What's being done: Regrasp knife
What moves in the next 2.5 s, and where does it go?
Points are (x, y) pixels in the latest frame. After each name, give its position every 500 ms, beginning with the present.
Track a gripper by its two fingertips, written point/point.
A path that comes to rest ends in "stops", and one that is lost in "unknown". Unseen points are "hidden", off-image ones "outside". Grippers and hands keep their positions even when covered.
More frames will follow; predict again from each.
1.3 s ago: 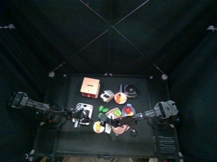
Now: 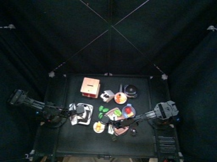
robot's left gripper: (82, 114)/(82, 123) (92, 113)/(90, 122) (90, 115)/(88, 123) (91, 117)/(89, 125) (93, 118)/(91, 125) (93, 119)/(91, 125)

